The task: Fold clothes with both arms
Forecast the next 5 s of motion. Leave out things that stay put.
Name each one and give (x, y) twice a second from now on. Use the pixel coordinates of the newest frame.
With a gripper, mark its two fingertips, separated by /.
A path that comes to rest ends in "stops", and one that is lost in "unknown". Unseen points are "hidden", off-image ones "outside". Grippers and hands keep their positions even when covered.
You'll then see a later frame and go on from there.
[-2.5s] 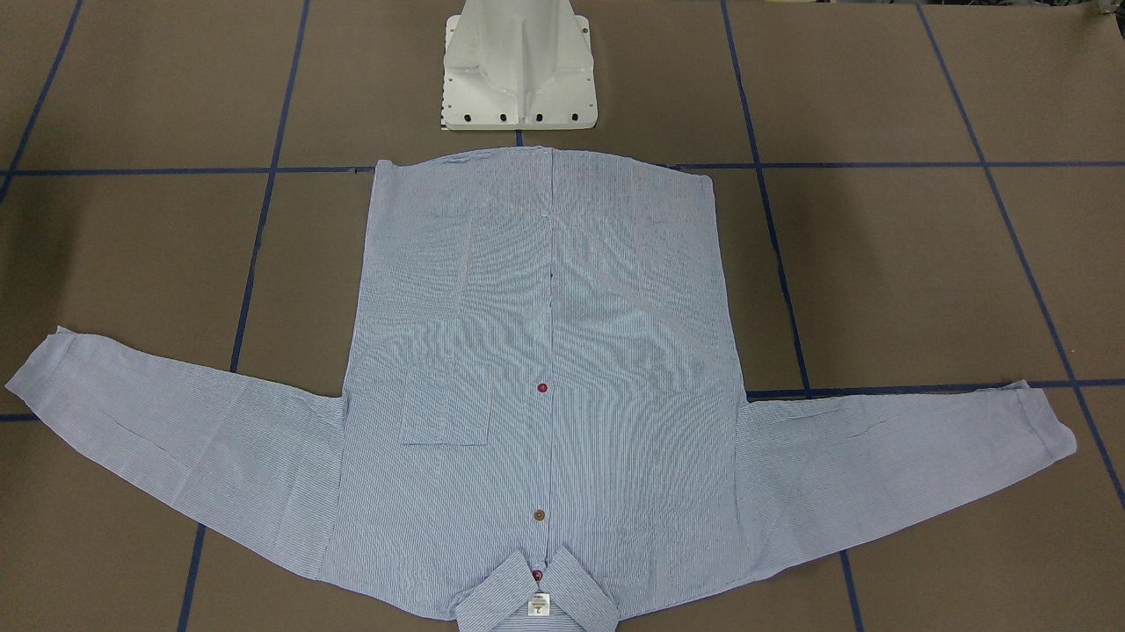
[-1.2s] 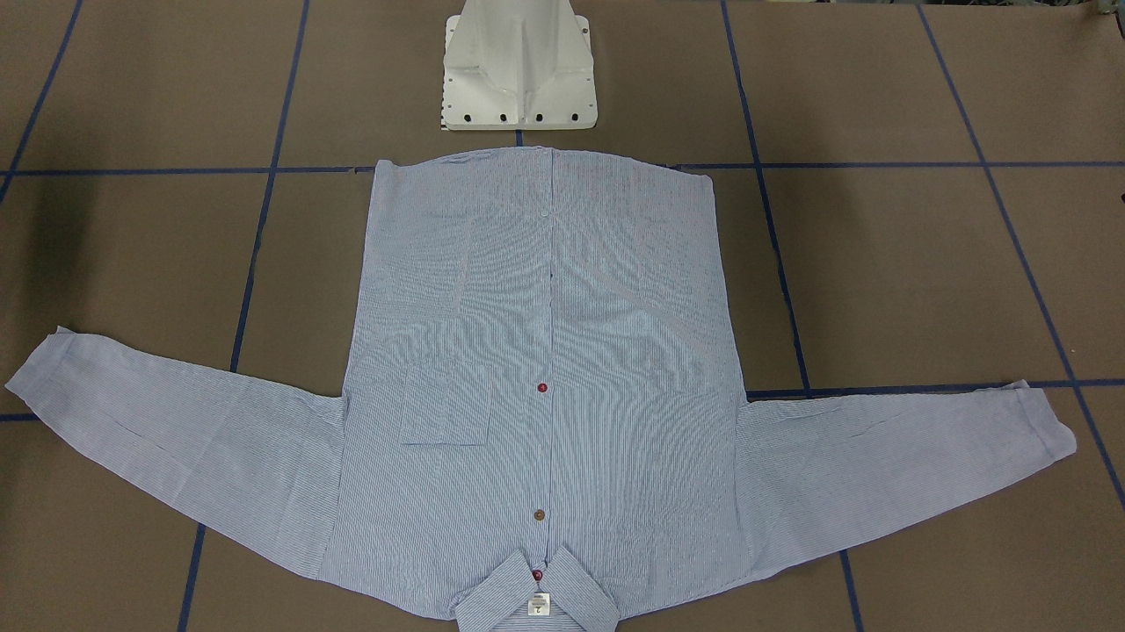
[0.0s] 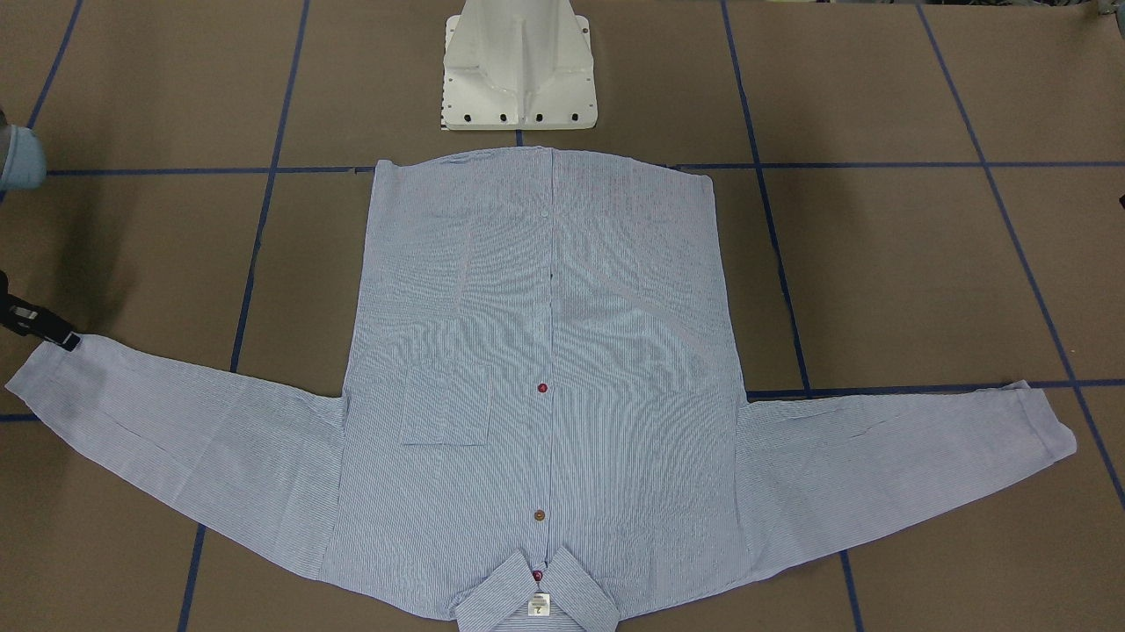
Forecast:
light blue striped shirt: (541, 404) (542, 404) (543, 404) (557, 404) (573, 401) (582, 399) stops
robot's left gripper: outside/(1123, 209) outside/(1123, 208) outside/(1123, 208) outside/(1123, 207) outside outside/(1123, 209) outside/(1123, 210) outside/(1123, 210) outside/(1123, 209) outside/(1092, 238) (1116, 324)/(1061, 317)
robot's right gripper: (75, 346)/(33, 332) (68, 343)/(49, 335) (76, 342)/(76, 341) (177, 366)/(176, 366) (394, 405)/(394, 405) (566, 408)/(565, 408) (627, 393)/(627, 393) (645, 383)/(644, 383) (668, 378)/(641, 374) (689, 369)/(623, 359) (626, 348)/(562, 339)

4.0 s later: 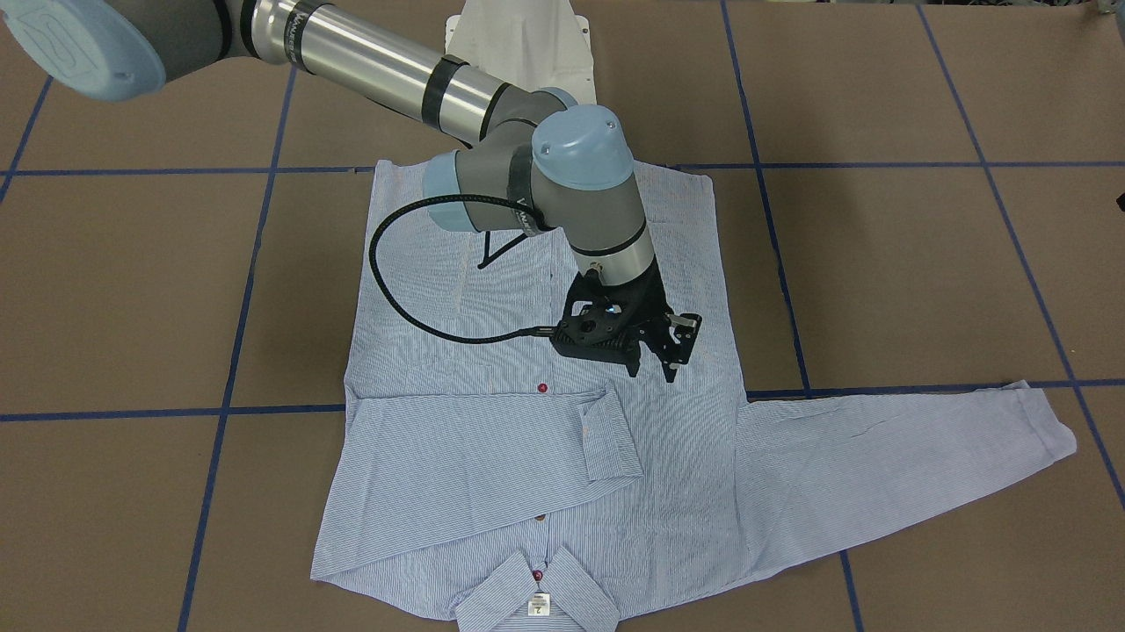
light blue striped shirt: (587, 397) (587, 397) (587, 397) (587, 397) (587, 397) (587, 397) (587, 397) (579, 395) (566, 393) (553, 391) (545, 389)
robot's left gripper: outside/(1122, 209) outside/(1089, 244) (1111, 330)/(1056, 324) (1068, 376)/(1018, 375) (1061, 386)/(1021, 387) (1052, 397)/(1019, 399) (1036, 403)/(1028, 403) (1015, 424)/(1015, 424) (888, 439)/(887, 439) (636, 408)/(636, 408) (481, 366)/(481, 366)
robot's right gripper: (671, 377)/(640, 373) (686, 368)/(619, 358) (623, 348)/(559, 338) (601, 348)/(539, 340) (583, 349)/(523, 344) (583, 348)/(523, 342) (583, 347)/(524, 342) (562, 345)/(504, 340) (455, 347)/(399, 344) (345, 357)/(289, 353) (313, 361)/(258, 355)

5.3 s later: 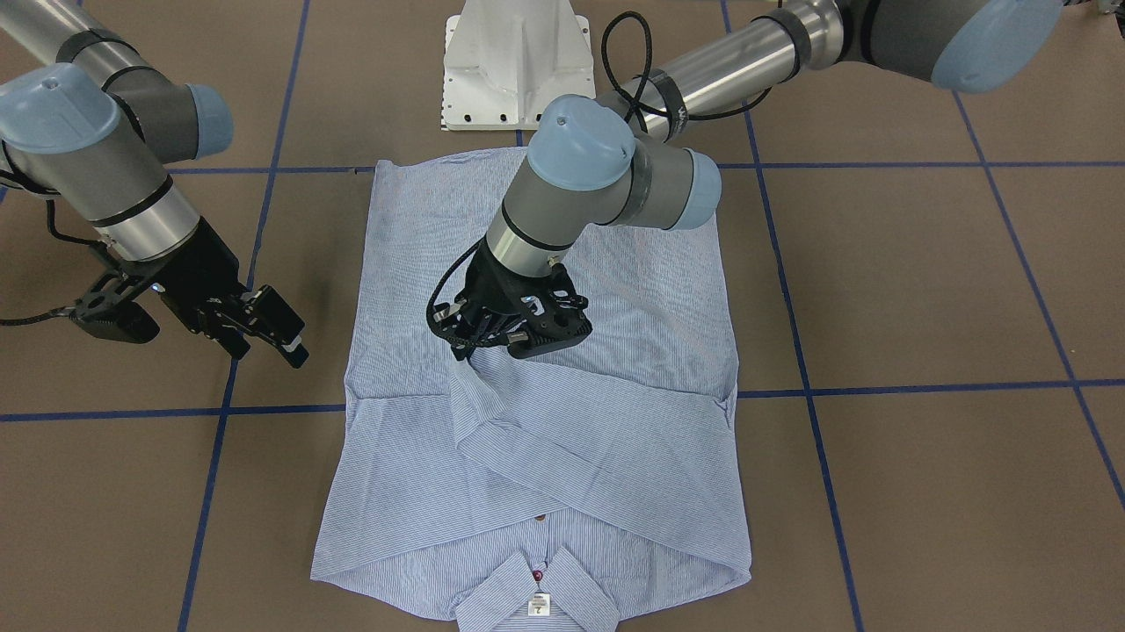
robot's left gripper: (459, 355)/(458, 355) (458, 338)/(423, 343) (537, 281)/(478, 281) (614, 264)/(561, 260) (633, 274)/(580, 272) (639, 282)/(587, 282) (640, 283)/(588, 283) (640, 283)/(588, 283) (642, 284)/(590, 284) (674, 257)/(624, 256) (733, 207)/(688, 209)
robot's right gripper: (301, 363)/(247, 355) (289, 353)/(236, 346) (373, 296)/(325, 284) (429, 204)/(388, 183) (412, 185)/(376, 164) (399, 181)/(366, 162) (393, 179)/(371, 165) (397, 178)/(370, 162) (392, 170)/(385, 166) (390, 165)/(389, 164) (385, 162)/(385, 162)

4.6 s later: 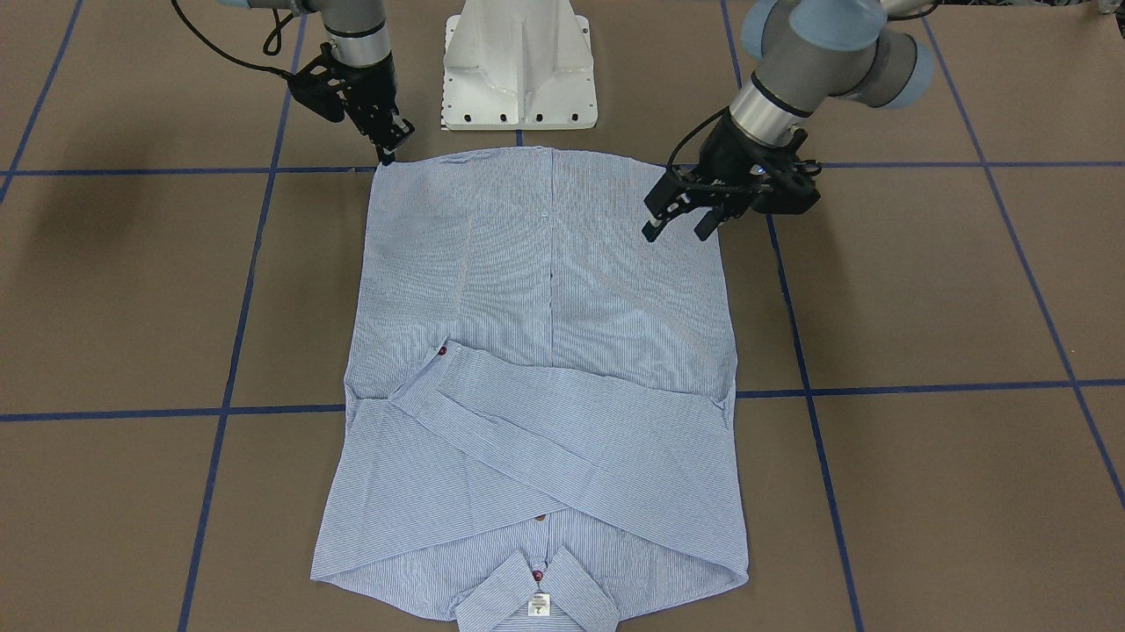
robot's left gripper: (694, 240)/(646, 240) (739, 201)/(694, 204) (729, 185)/(690, 189) (719, 184)/(686, 187) (713, 185)/(687, 188) (698, 184)/(695, 184) (687, 163)/(687, 163) (675, 133)/(674, 133) (676, 127)/(676, 127) (701, 144)/(701, 144) (716, 143)/(716, 143)
robot's right gripper: (389, 164)/(388, 163) (383, 162)/(383, 162) (380, 163)/(379, 163) (379, 163)/(379, 163) (381, 162)/(381, 162) (384, 162)/(384, 161) (377, 157)/(377, 157) (359, 147)/(359, 146) (360, 152)/(360, 152) (358, 162)/(357, 161) (336, 169)/(336, 169)

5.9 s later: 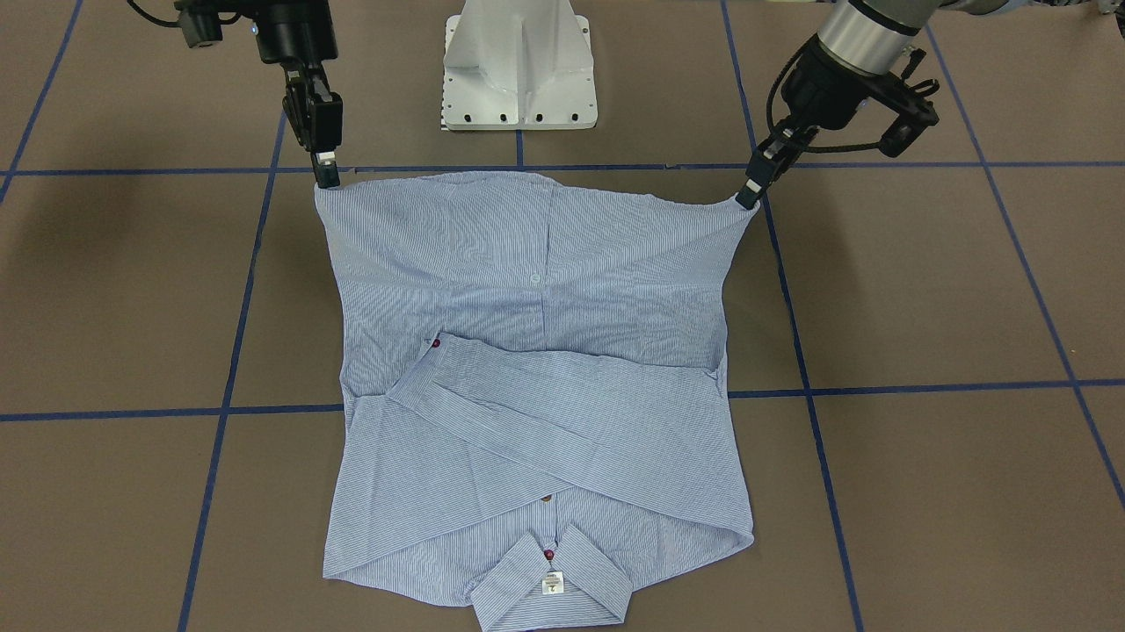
light blue striped shirt: (536, 395) (538, 417) (539, 436) (540, 455) (540, 462) stops
robot's left gripper: (744, 206)/(743, 206) (751, 260)/(751, 260) (757, 351)/(757, 351) (766, 419)/(766, 419) (765, 464)/(765, 464) (766, 495)/(765, 496) (764, 503)/(764, 504) (764, 504)/(764, 505) (766, 510)/(765, 511) (770, 513)/(765, 520) (785, 512)/(778, 522)
robot's right gripper: (330, 190)/(330, 190) (324, 260)/(324, 260) (308, 349)/(307, 348) (319, 415)/(319, 415) (318, 455)/(318, 454) (328, 480)/(327, 479) (325, 504)/(324, 504) (321, 532)/(321, 531) (315, 539)/(315, 538) (327, 546)/(321, 535) (343, 494)/(330, 473)

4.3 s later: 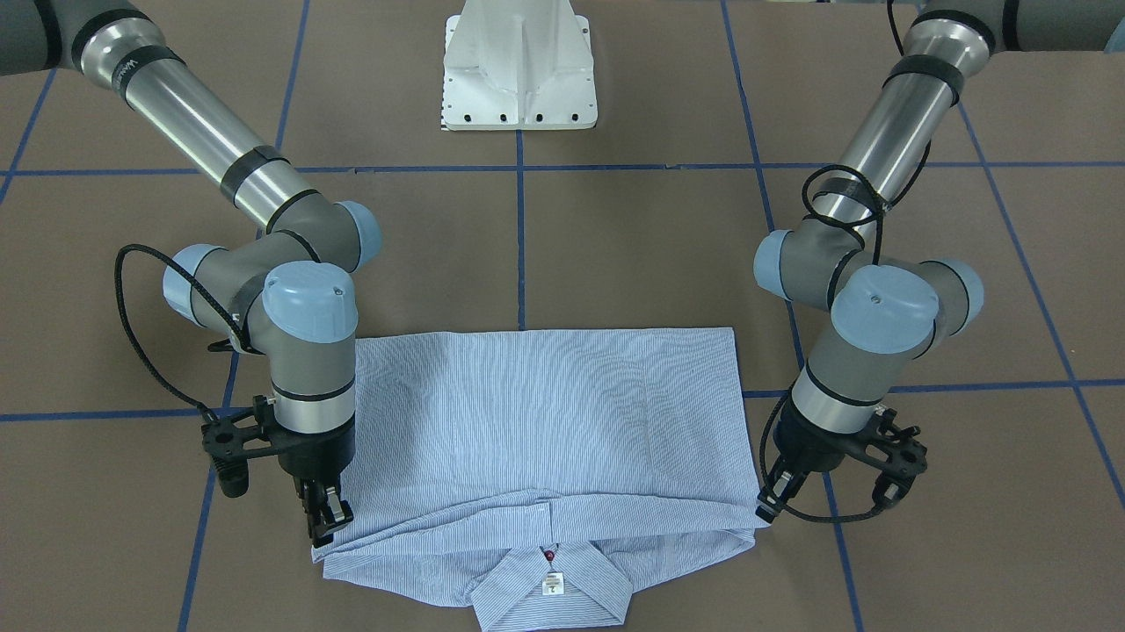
light blue striped shirt: (540, 467) (540, 467) (540, 467) (540, 467) (540, 467) (535, 459) (524, 438) (510, 411) (460, 315) (427, 251) (427, 251)
robot's left gripper: (767, 513)/(764, 517) (779, 515)/(772, 525) (795, 503)/(788, 513) (802, 498)/(795, 507) (806, 497)/(799, 506) (818, 497)/(812, 505) (825, 496)/(818, 504) (810, 480)/(803, 487) (776, 383)/(768, 389) (708, 289)/(697, 294) (651, 246)/(636, 256)
robot's right gripper: (322, 542)/(320, 538) (336, 535)/(325, 516) (346, 400)/(333, 382) (343, 359)/(331, 340) (359, 350)/(347, 329) (355, 351)/(349, 340) (349, 351)/(349, 350) (360, 256)/(359, 255) (355, 123)/(354, 123) (364, 80)/(348, 69) (355, 127)/(325, 99)

